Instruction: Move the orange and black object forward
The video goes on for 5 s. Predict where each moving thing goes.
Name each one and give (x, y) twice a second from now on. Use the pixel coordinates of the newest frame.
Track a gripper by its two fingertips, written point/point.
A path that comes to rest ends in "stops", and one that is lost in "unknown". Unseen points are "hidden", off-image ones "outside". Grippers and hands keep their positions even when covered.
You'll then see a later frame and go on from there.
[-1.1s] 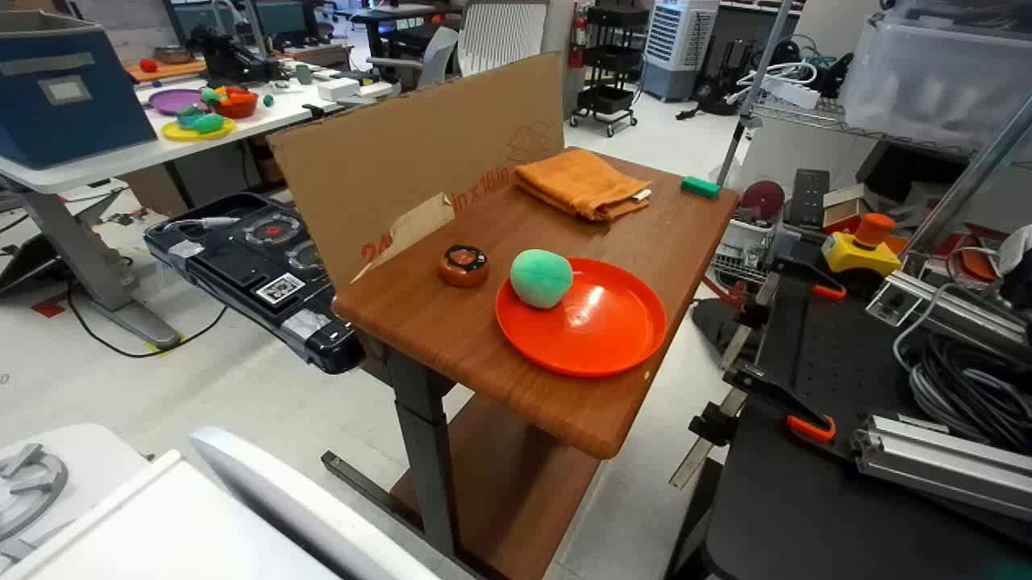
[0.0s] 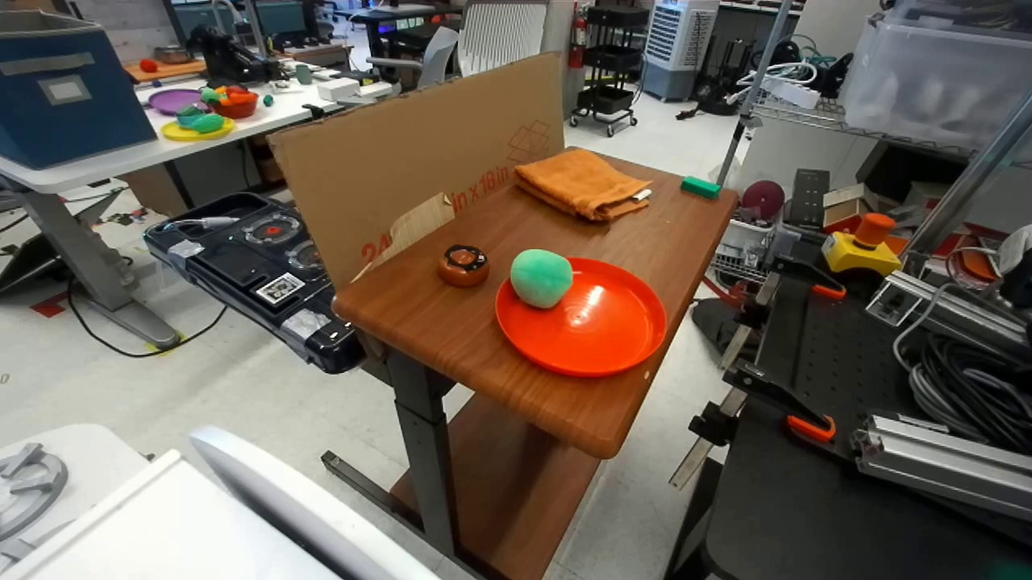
orange and black round object: (464, 264) (464, 264) (464, 264) (464, 264) (463, 263) (457, 259) (451, 255) (451, 221) (525, 190) (617, 216) (667, 243)
gripper: outside (558, 90)/(510, 109) (516, 167)/(469, 196) (504, 210)/(460, 246) (504, 230)/(463, 269) (499, 249)/(460, 289) (477, 251)/(449, 279) (473, 212)/(444, 238) (548, 181)/(522, 205) (638, 209)/(618, 235) (689, 231)/(671, 260)

